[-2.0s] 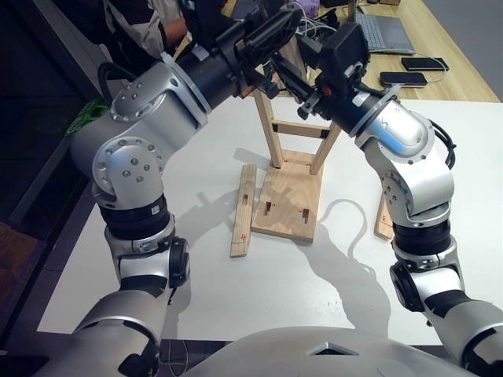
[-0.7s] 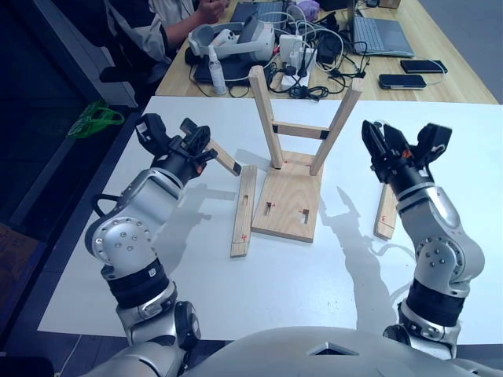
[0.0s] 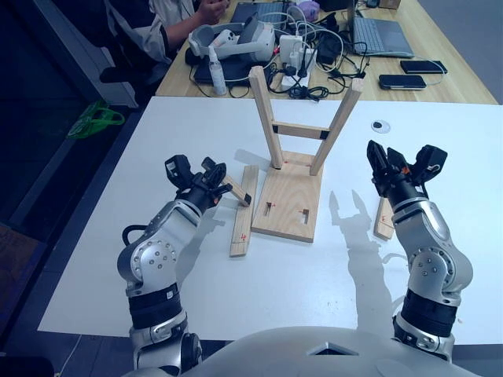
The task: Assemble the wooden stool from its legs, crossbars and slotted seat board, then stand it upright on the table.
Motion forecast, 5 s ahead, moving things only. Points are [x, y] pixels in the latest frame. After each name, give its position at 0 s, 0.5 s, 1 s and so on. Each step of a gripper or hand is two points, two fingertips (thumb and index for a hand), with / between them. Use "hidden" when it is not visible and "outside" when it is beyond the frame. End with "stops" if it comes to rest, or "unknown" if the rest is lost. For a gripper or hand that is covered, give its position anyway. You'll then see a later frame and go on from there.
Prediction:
wooden crossbar with black ends: [229, 183] [228, 181] [225, 177] [226, 177] [226, 183] [218, 186] [214, 180] [215, 185] [217, 182] [217, 170] [240, 160]
wooden leg marked 4: [244, 210] [237, 210] [237, 210] [238, 210] [236, 212] [231, 213] [227, 210] [223, 214] [221, 211] [219, 198] [241, 188]
left gripper: [214, 164]/[225, 165] [218, 163]/[228, 163] [214, 157]/[224, 158] [215, 158]/[225, 159] [216, 163]/[226, 165] [206, 165]/[217, 168] [203, 161]/[214, 163] [207, 166]/[218, 168] [211, 163]/[221, 166] [212, 152]/[222, 155] [238, 142]/[248, 146]
hand on the left: [218, 2]/[226, 3] [220, 3]/[228, 4] [222, 4]/[231, 11] [221, 4]/[229, 12] [222, 7]/[227, 16] [222, 8]/[233, 20] [211, 11]/[221, 24] [201, 20]/[209, 28] [199, 25]/[206, 31] [199, 25]/[206, 31] [225, 0]/[233, 2]

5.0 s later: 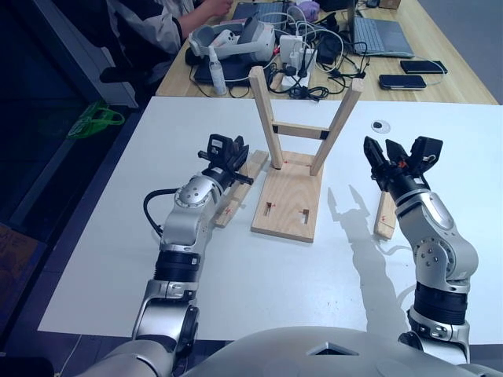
wooden crossbar with black ends: [240, 160] [239, 161] [237, 161] [237, 161] [236, 161] [235, 161] [234, 162] [236, 161] [231, 163] [208, 169] [207, 171]
wooden leg marked 4: [241, 188] [240, 189] [239, 189] [239, 189] [239, 189] [239, 189] [239, 189] [239, 189] [237, 188] [227, 183] [227, 182]
left gripper: [238, 142]/[248, 146] [232, 140]/[246, 145] [223, 130]/[242, 135] [220, 118]/[241, 122] [216, 107]/[239, 109] [201, 67]/[226, 70] [190, 114]/[213, 116] [151, 110]/[174, 114] [214, 131]/[234, 140] [176, 139]/[196, 145] [205, 171]/[220, 181]
right gripper: [366, 137]/[387, 139] [366, 135]/[387, 138] [367, 133]/[388, 136] [367, 131]/[388, 134] [368, 129]/[388, 131] [369, 127]/[390, 130] [370, 127]/[390, 130] [372, 125]/[392, 128] [372, 123]/[392, 126] stops

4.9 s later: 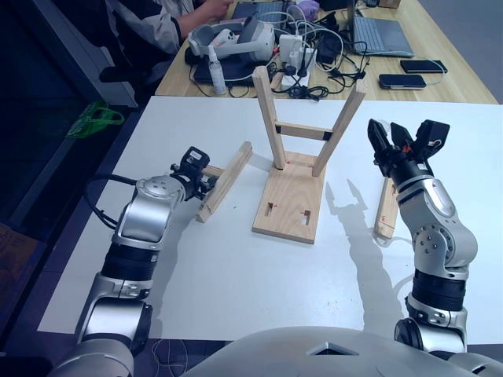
wooden crossbar with black ends: [206, 170] [211, 174] [210, 172] [199, 148] [176, 104] hidden hidden hidden hidden [393, 52] [311, 213]
wooden leg marked 4: [225, 181] [233, 184] [233, 184] [225, 160] [207, 112] hidden [268, 4] [287, 3] hidden [400, 77] [339, 199]
left gripper: [201, 170]/[217, 180] [219, 175]/[233, 187] [217, 186]/[232, 194] [207, 173]/[224, 178] [193, 107]/[211, 111] [208, 0]/[229, 0] [257, 0]/[274, 0] [257, 0]/[277, 0] [215, 13]/[251, 14] [187, 64]/[211, 69] [170, 64]/[192, 60]
right gripper: [371, 119]/[392, 123] [370, 120]/[391, 123] [393, 68]/[414, 76] [407, 36]/[428, 47] outside outside [368, 0]/[393, 0] [368, 0]/[392, 0] [384, 3]/[403, 4] [419, 50]/[437, 52] [335, 180]/[352, 177]

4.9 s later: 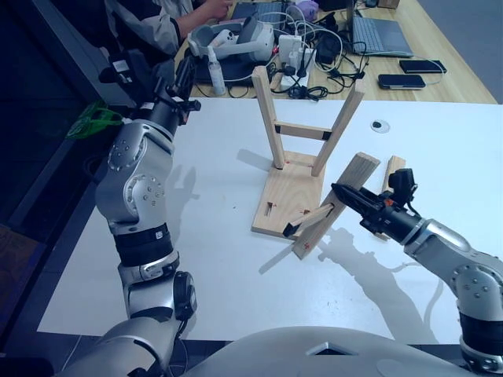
slotted wooden seat board: [288, 196] [293, 182] [298, 168] [302, 160] stops
wooden stool leg: [269, 116] [267, 107] [266, 97] [264, 92] [262, 93] stops
wooden stool leg: [339, 127] [334, 110] [330, 93] [327, 84] [324, 84] stops
wooden crossbar with black ends: [303, 131] [300, 118] [298, 104] [296, 97] [294, 97] stops
wooden crossbar with black ends: [309, 220] [318, 187] [326, 154] [329, 137] [325, 140] [321, 143] stops
wooden leg marked 4: [336, 204] [349, 177] [361, 150] [366, 135] [362, 134] [359, 133] stops
wooden leg marked 5: [390, 197] [390, 197] [390, 197] [390, 197] [390, 197] [390, 197] [387, 196] [387, 190] [404, 168] [382, 119] [361, 70]
left gripper: [167, 61]/[189, 57] [182, 73]/[204, 69] [198, 85]/[219, 82] [205, 91]/[225, 88] [202, 89]/[223, 86] [199, 88]/[220, 85] [204, 94]/[225, 92] [209, 96]/[230, 94] [196, 63]/[217, 61] [227, 42]/[248, 41] [259, 21]/[279, 20]
right gripper: [332, 185]/[349, 181] [347, 159]/[363, 159] [361, 133]/[376, 137] [382, 112]/[398, 118] [419, 97]/[437, 101] [455, 81]/[476, 85] [426, 129]/[447, 131] [371, 196]/[390, 198] [395, 179]/[413, 181] [370, 132]/[395, 123] [346, 86]/[377, 65]

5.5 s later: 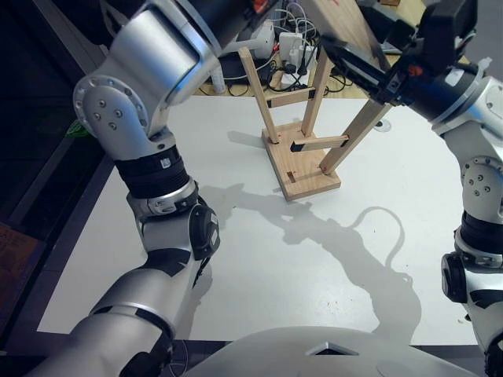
slotted wooden seat board: [301, 161] [301, 161] [301, 161] [301, 161] [308, 156] [302, 156] [295, 156] stops
wooden stool leg: [259, 94] [259, 94] [259, 94] [259, 94] [281, 85] [286, 81] stops
wooden stool leg: [320, 84] [320, 84] [320, 84] [320, 84] [343, 85] [347, 88] [346, 91] stops
wooden crossbar with black ends: [291, 97] [291, 97] [291, 97] [291, 97] [312, 93] stops
wooden crossbar with black ends: [320, 144] [320, 144] [320, 144] [320, 144] [317, 141] [303, 139] [289, 139] [289, 139] [282, 137] stops
wooden leg marked 4: [357, 133] [357, 133] [357, 132] [358, 131] [358, 134] [343, 138] [329, 141] [329, 141] [320, 141] stops
wooden leg marked 5: [340, 20] [325, 18] [239, 22] [210, 24] [213, 34] [227, 74] [240, 114] [240, 123] [249, 118] stops
left gripper: [291, 0]/[310, 0] [276, 0]/[295, 0] [207, 0]/[228, 0] [187, 0]/[209, 0] [188, 0]/[209, 0] [206, 44]/[227, 43] [224, 91]/[244, 89] [223, 102]/[244, 99] [239, 98]/[259, 100] [240, 105]/[263, 109] [223, 47]/[253, 49]
right gripper: [322, 39]/[358, 6] [326, 50]/[359, 4] [395, 10]/[427, 1] [378, 0]/[413, 0] [366, 13]/[395, 19] [358, 67]/[384, 72] [352, 117]/[378, 119] [361, 106]/[387, 112] [361, 99]/[387, 104] [360, 96]/[387, 100] [359, 91]/[386, 95]

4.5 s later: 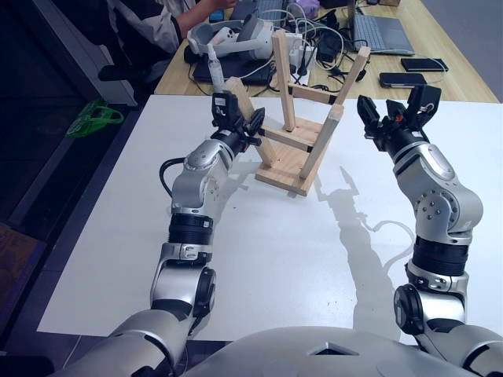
slotted wooden seat board: [293, 156] [293, 156] [293, 156] [293, 156] [294, 156] [295, 156] [297, 156] [302, 155] [314, 153] [320, 152] [323, 152]
wooden stool leg: [344, 92] [344, 92] [344, 92] [344, 92] [345, 91] [345, 91] [345, 89] [346, 86] [346, 81] [344, 77] [342, 74]
wooden crossbar with black ends: [284, 139] [284, 139] [284, 139] [285, 139] [288, 139] [289, 139] [294, 139] [301, 139] [322, 138] [336, 136] [342, 134]
wooden leg marked 4: [322, 140] [322, 140] [323, 140] [324, 141] [327, 141] [328, 140] [332, 139] [340, 137] [366, 128] [380, 121] [384, 117]
wooden leg marked 5: [251, 121] [249, 121] [249, 121] [250, 122] [252, 123] [254, 125] [258, 127] [266, 128] [292, 132] [310, 135] [319, 135]
left gripper: [240, 105]/[263, 109] [223, 47]/[253, 49] [218, 9]/[251, 10] [191, 11]/[226, 12] [192, 28]/[228, 30] [217, 49]/[250, 50] [205, 54]/[235, 54] [179, 61]/[205, 59] [167, 80]/[191, 78] [165, 68]/[190, 65] [167, 31]/[193, 28]
right gripper: [360, 96]/[387, 100] [359, 91]/[386, 95] [358, 87]/[386, 92] [359, 85]/[386, 90] [359, 85]/[386, 90] [360, 85]/[388, 89] [347, 94]/[374, 96] [322, 110]/[349, 107] [332, 118]/[359, 115] [327, 81]/[356, 80] [333, 95]/[362, 92]

